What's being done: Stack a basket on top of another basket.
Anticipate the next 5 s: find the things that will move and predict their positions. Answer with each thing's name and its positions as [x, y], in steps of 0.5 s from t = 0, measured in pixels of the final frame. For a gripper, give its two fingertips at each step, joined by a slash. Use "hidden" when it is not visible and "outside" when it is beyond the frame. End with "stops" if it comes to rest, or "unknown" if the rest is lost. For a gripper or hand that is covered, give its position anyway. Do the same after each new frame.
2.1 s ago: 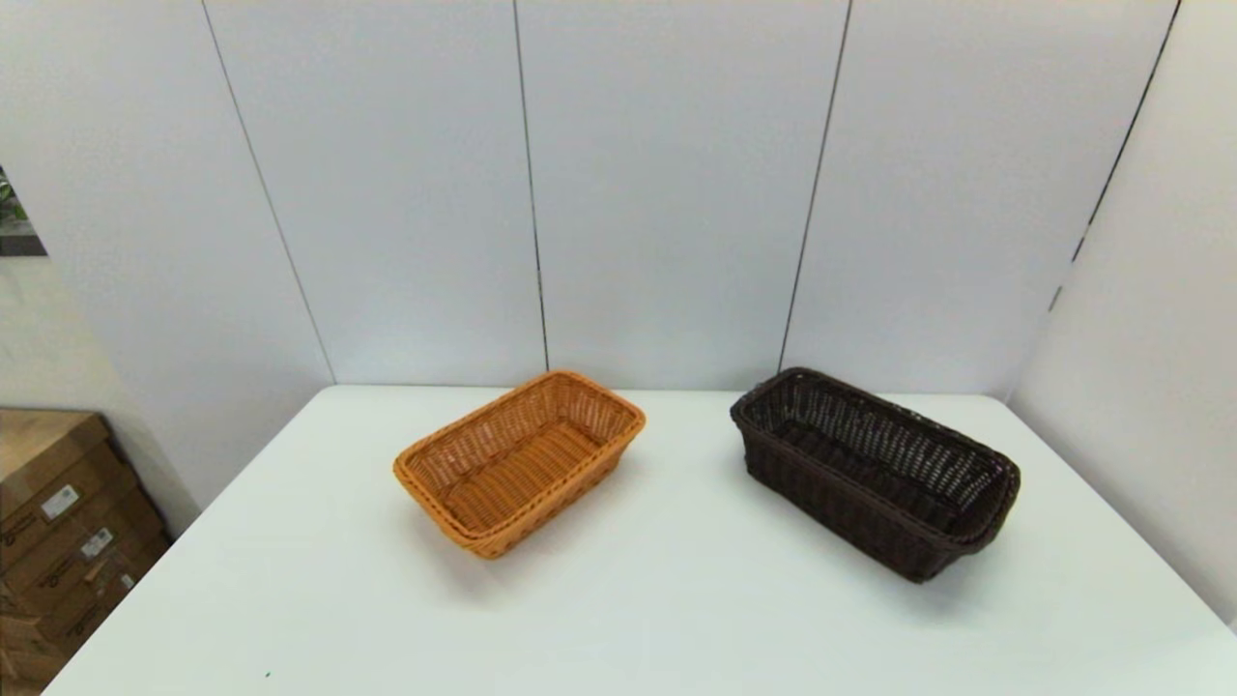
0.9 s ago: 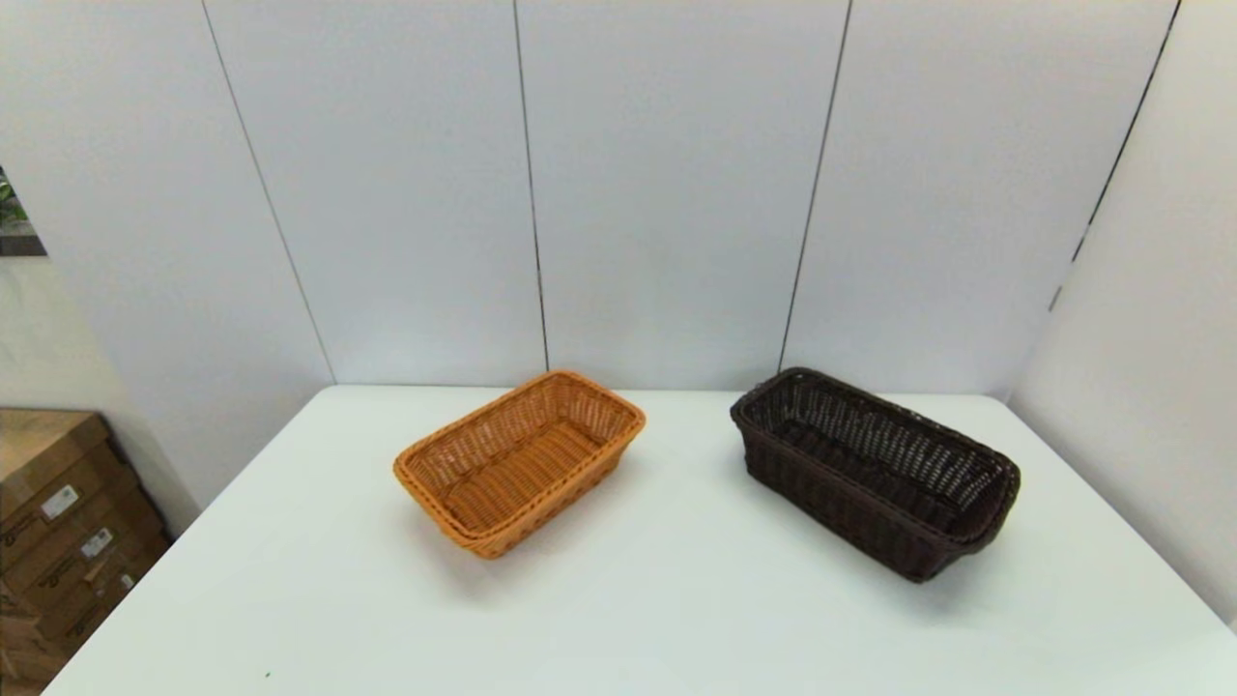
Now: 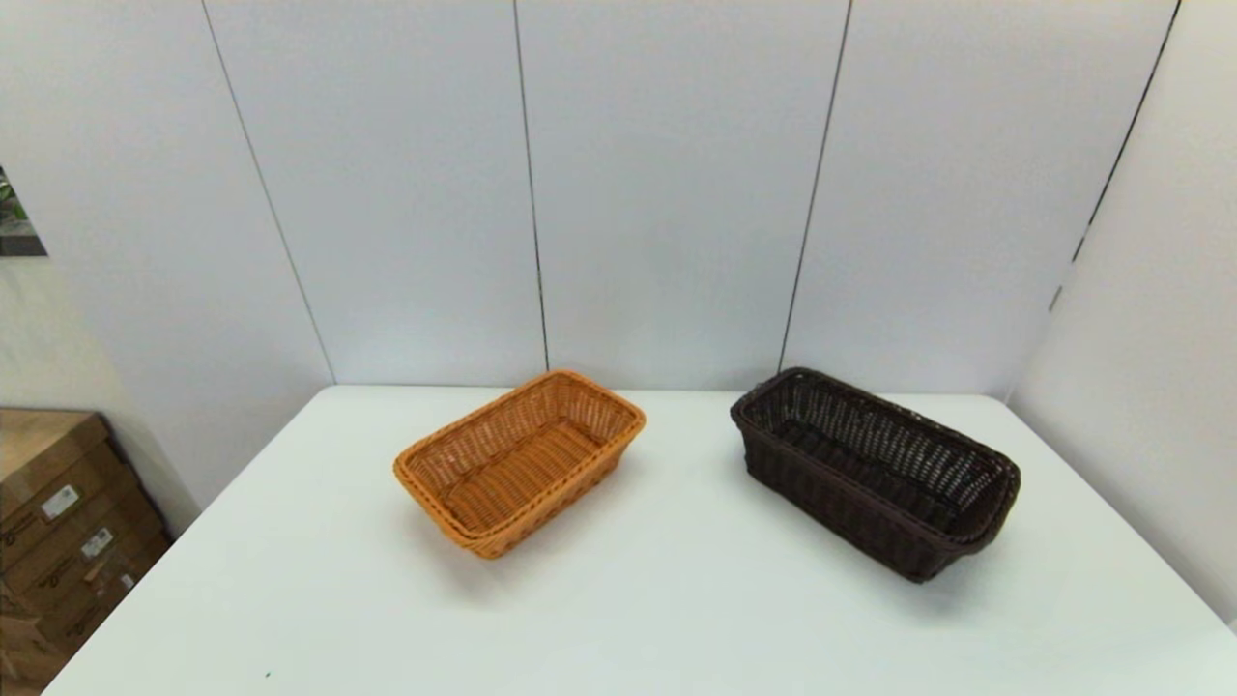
robot's left gripper: outside outside [85, 574]/[212, 544] [202, 532]/[307, 464] [276, 557]/[368, 487] [310, 550]/[400, 482] [343, 550]/[427, 483] [377, 532]/[453, 471] [391, 544]/[465, 485] [398, 551]/[470, 494] [397, 562]/[468, 507]

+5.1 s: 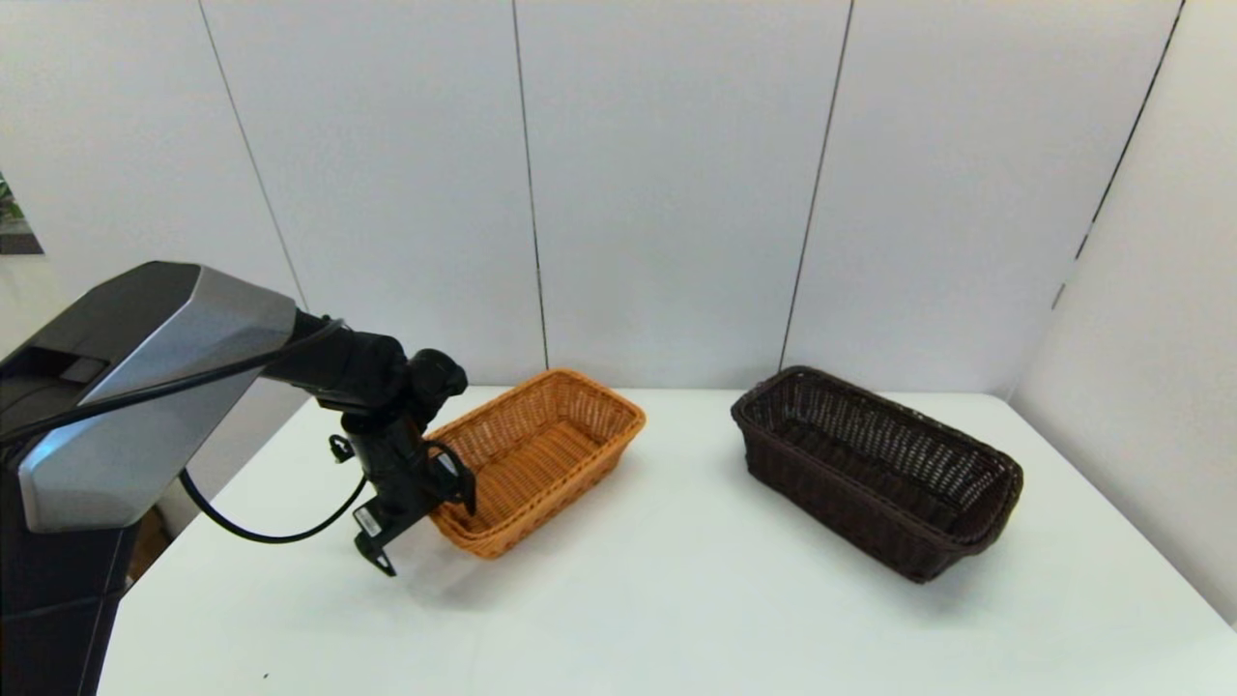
orange wicker basket: [520, 464] [520, 464] [519, 465] [517, 467] [516, 468] [515, 465] [514, 459] [533, 459] [565, 479] [627, 526] [635, 527]
robot's left gripper: [397, 564]/[468, 509] [397, 568]/[468, 513] [412, 554]/[457, 520] [430, 539]/[441, 530] [430, 537]/[441, 529] [425, 521]/[435, 514] [421, 499]/[431, 491] [418, 491]/[429, 484] [450, 518]/[462, 512] [497, 540]/[508, 537] [512, 539]/[522, 536]

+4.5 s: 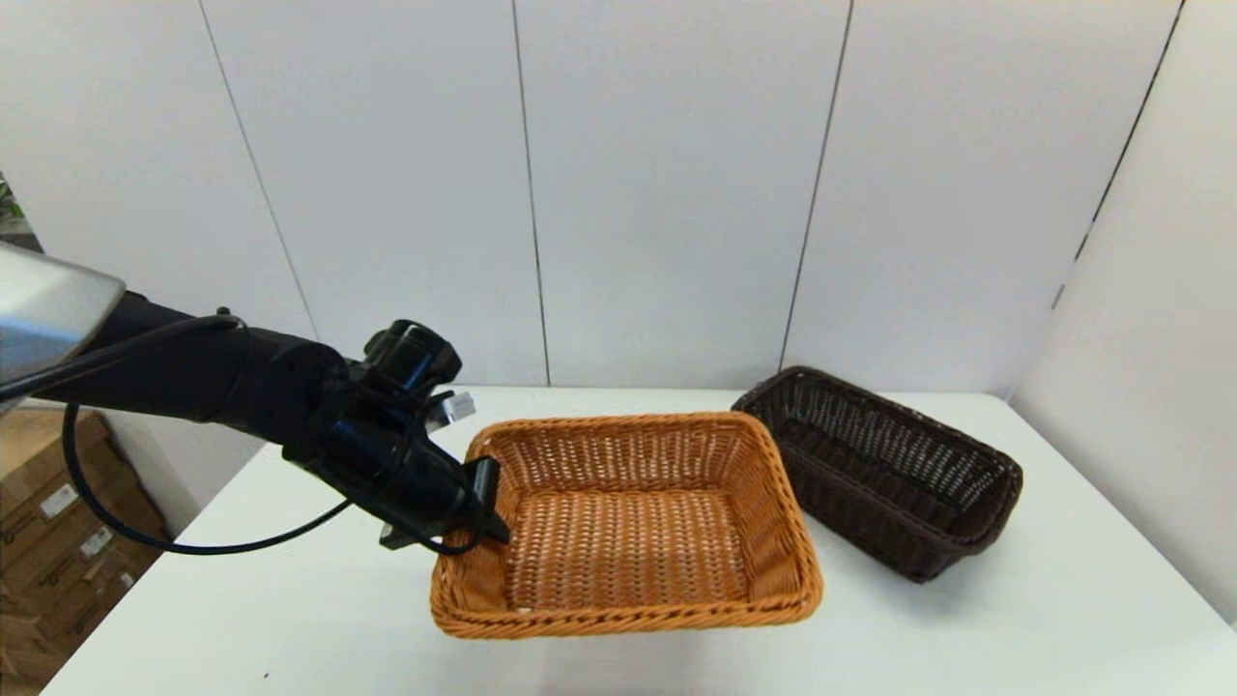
orange wicker basket: [626, 526] [635, 527] [639, 529] [640, 530] [640, 533] [641, 534] [648, 534] [658, 535] stops
robot's left gripper: [496, 538]/[507, 535] [511, 540]/[521, 537] [515, 543]/[525, 539] [520, 540]/[530, 537] [523, 546]/[533, 542] [524, 546]/[535, 542] [526, 546]/[536, 542] [539, 544]/[549, 541] stops

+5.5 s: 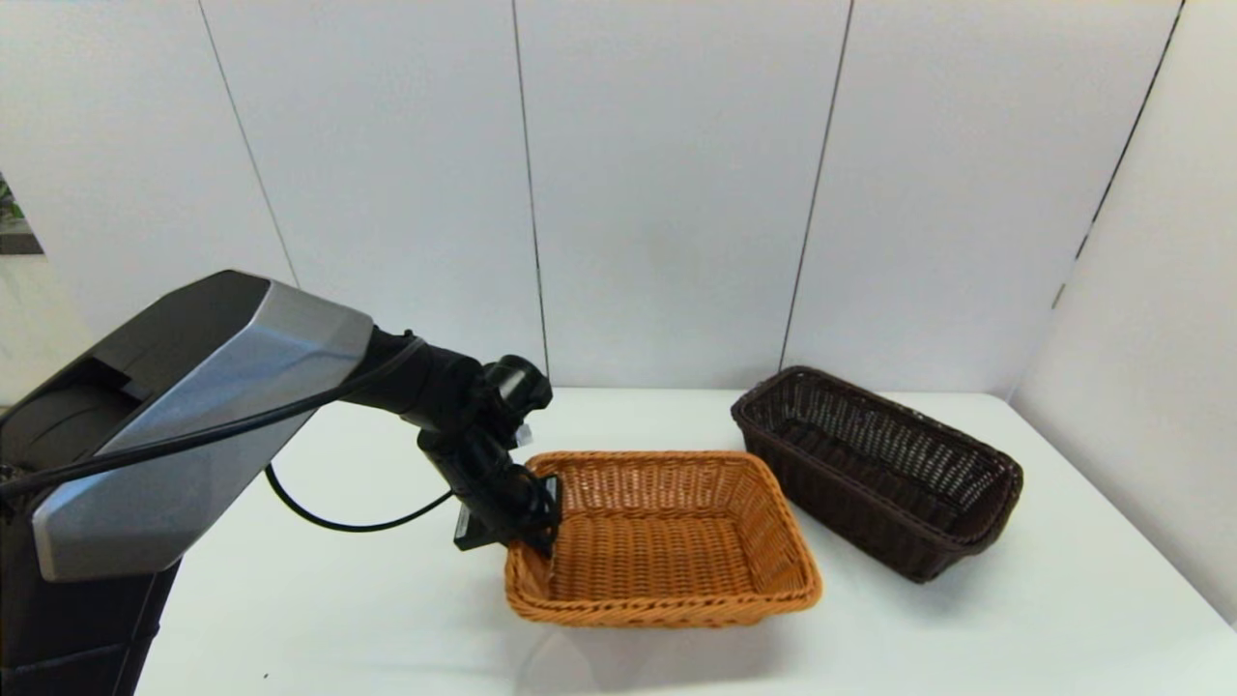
robot's left gripper: [538, 553]/[549, 550] [538, 554]/[549, 551] [537, 554]/[548, 552] [537, 554]/[548, 551] [518, 560]/[564, 548] [508, 547]/[575, 529] [486, 518]/[568, 495] [426, 492]/[522, 473] [316, 575]/[413, 604] [171, 668]/outside outside

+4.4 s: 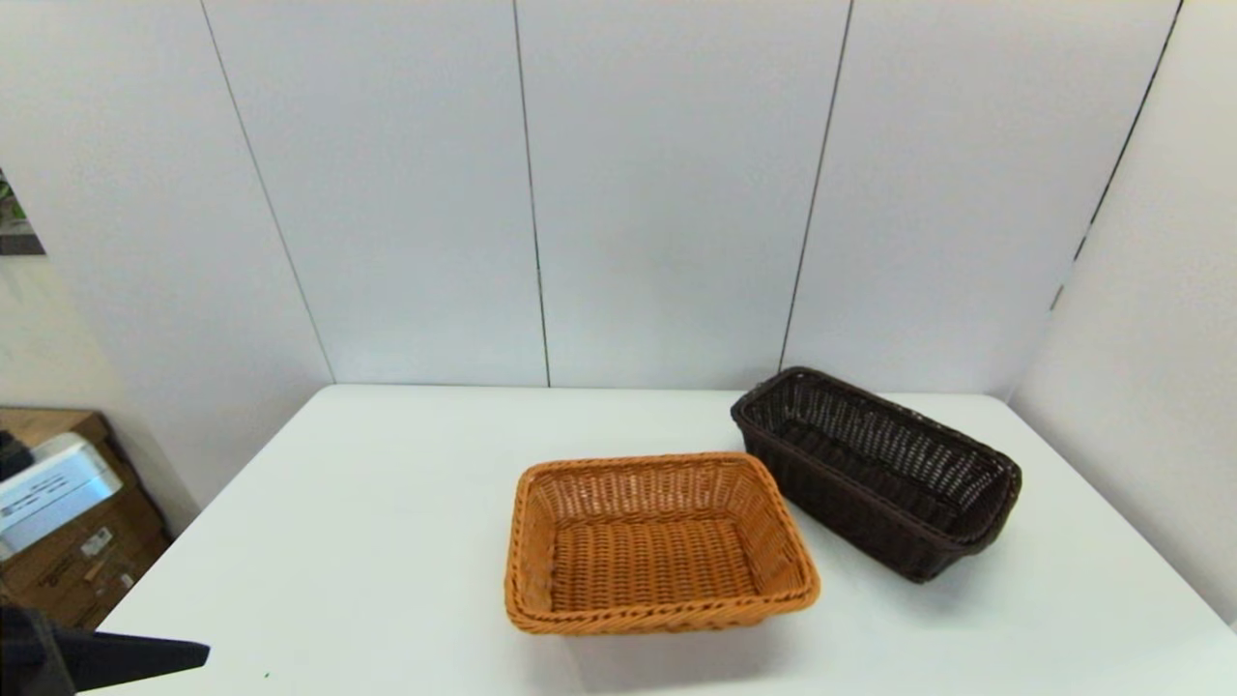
robot's left gripper: [208, 648]/outside outside outside outside outside outside outside stops

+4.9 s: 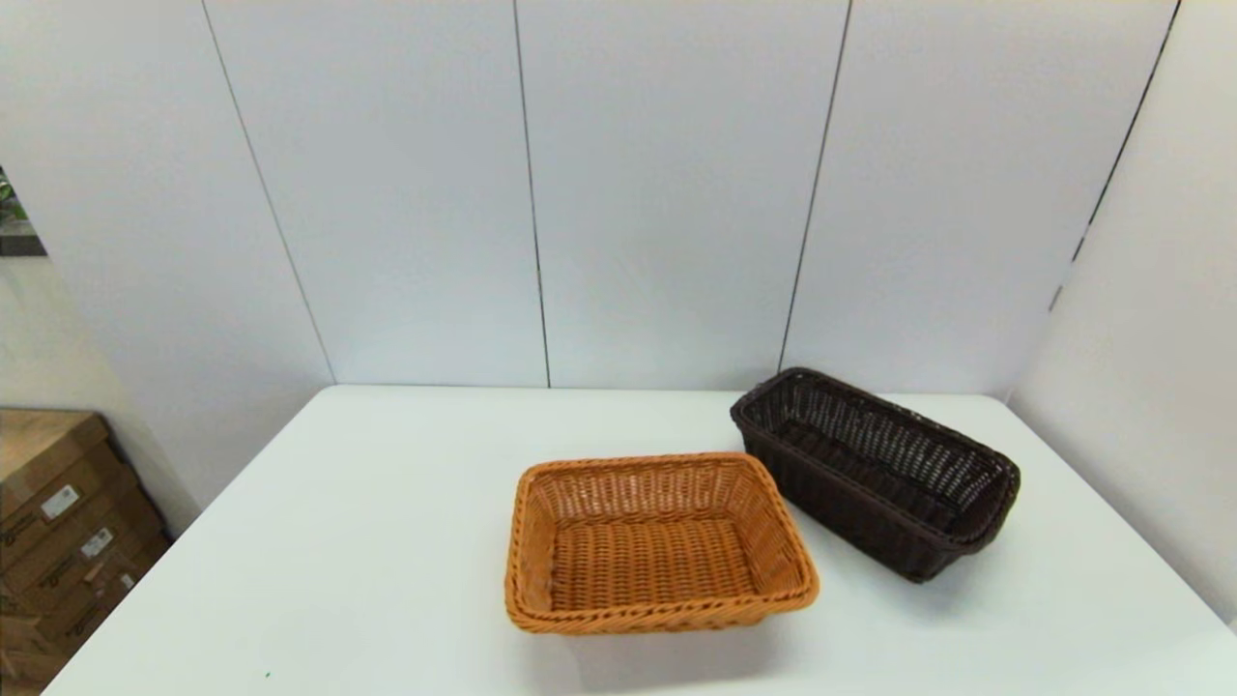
robot's right gripper: outside outside outside outside outside outside [1145, 564]/outside [1041, 489]/[1159, 507] [991, 465]/[1101, 505] [958, 469]/[1060, 514] [930, 482]/[1023, 526]

